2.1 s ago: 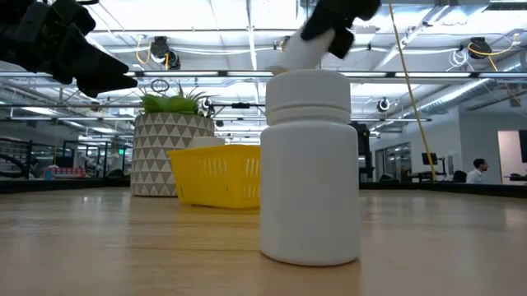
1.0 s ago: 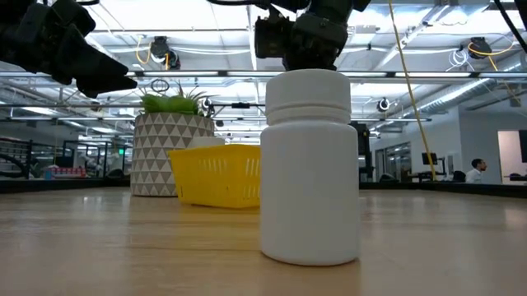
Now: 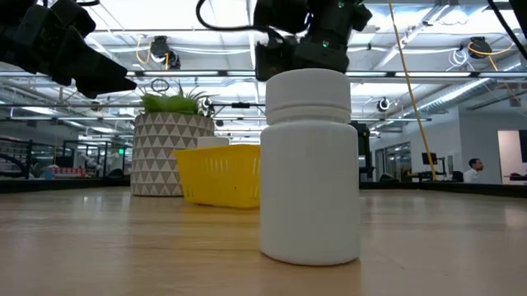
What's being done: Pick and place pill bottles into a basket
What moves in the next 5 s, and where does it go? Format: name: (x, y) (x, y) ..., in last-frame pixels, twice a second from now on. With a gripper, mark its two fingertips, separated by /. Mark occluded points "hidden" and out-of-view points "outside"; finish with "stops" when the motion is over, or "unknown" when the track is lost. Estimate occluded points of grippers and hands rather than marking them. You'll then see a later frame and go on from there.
yellow plastic basket: (240, 176) (252, 177) (258, 177) (263, 177) stops
white pill bottle: (213, 169) (244, 169) (252, 170) stops
robot's left gripper: (137, 86)/(129, 73) (137, 87)/(129, 74) (137, 87)/(129, 75) (137, 88)/(128, 75) (136, 88)/(128, 75) (128, 71)/(110, 42) (83, 45)/(45, 8) outside outside outside outside
robot's right gripper: (291, 146)/(290, 150) (294, 170)/(291, 173) (291, 169)/(289, 171) (283, 163)/(286, 167) (277, 101)/(281, 116) outside/(279, 2) outside/(290, 7) outside/(286, 2) stops

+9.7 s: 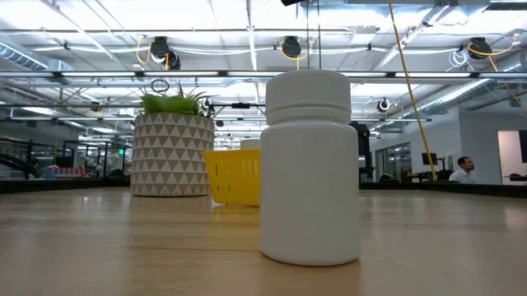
yellow plastic basket: (263, 177) (263, 177) (263, 177) (263, 177) (263, 177) (263, 177) (263, 177) (248, 176) (237, 176) stops
white pill bottle: hidden hidden hidden (208, 70) (234, 85) (237, 112) (227, 125) (216, 153) (210, 168) stops
robot's left gripper: outside outside (143, 77)/(122, 72) (225, 71)/(212, 65) (248, 101)/(235, 94) (249, 117)/(235, 110) (235, 131)/(220, 125) (228, 160)/(212, 157) (222, 171)/(206, 167) (233, 168)/(207, 164) (251, 79)/(234, 62)
robot's right gripper: outside/(284, 0) outside/(284, 1) outside/(285, 3) outside outside outside outside outside stops

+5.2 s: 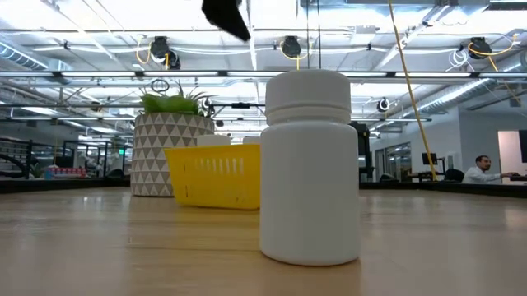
robot's left gripper: (246, 43)/(233, 19) outside outside (150, 47)/(134, 21) (143, 71)/(128, 48) (143, 78)/(132, 59) (143, 80)/(132, 63) (141, 92)/(133, 77) stops
robot's right gripper: outside outside outside outside outside outside outside/(310, 34) (347, 18)/(315, 72) (354, 20)/(314, 82) (362, 77)/(310, 131) (331, 88)/(292, 138)

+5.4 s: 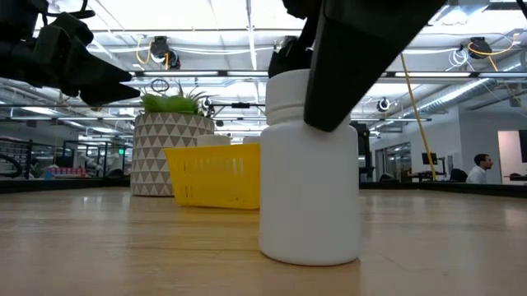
white pill bottle: (310, 168) (290, 163) (270, 157) (259, 137) (250, 113) (241, 89) (243, 103) (247, 125) (252, 147) (249, 149) (247, 151)
robot's right gripper: (326, 124)/(291, 161) (314, 120)/(285, 158) (285, 137)/(267, 163) outside/(243, 17) outside/(252, 16) (232, 53)/(233, 64) (239, 96)/(240, 104) (243, 116)/(244, 123) (243, 124)/(244, 131) (241, 129)/(243, 137) (236, 129)/(237, 137)

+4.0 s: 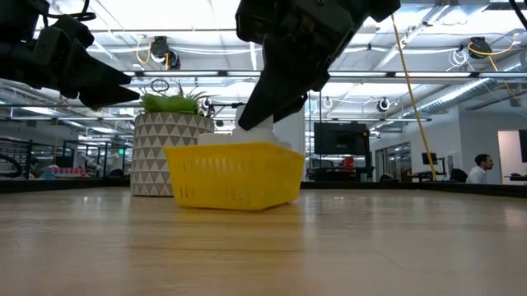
white pill bottle: (213, 169) (213, 169) (212, 169) (210, 168) (206, 168) stops
white pill bottle: (252, 147) (249, 149) (247, 151) (243, 154) (237, 157) (231, 160) (232, 163) (235, 165) stops
robot's left gripper: (140, 96)/(132, 80) (140, 96)/(132, 80) (140, 96)/(132, 80) (140, 96)/(132, 80) (140, 96)/(132, 80) (140, 96)/(132, 80) (140, 96)/(132, 80) (140, 96)/(132, 80) (140, 96)/(132, 80) (141, 92)/(133, 78) (134, 92)/(108, 68)
robot's right gripper: (243, 124)/(244, 131) (241, 129)/(243, 137) (236, 129)/(237, 137) (238, 132)/(239, 141) (240, 142)/(242, 151) (230, 125)/(232, 139) (220, 109)/(224, 133) (233, 4)/(234, 35) outside outside (458, 17)/(432, 35)

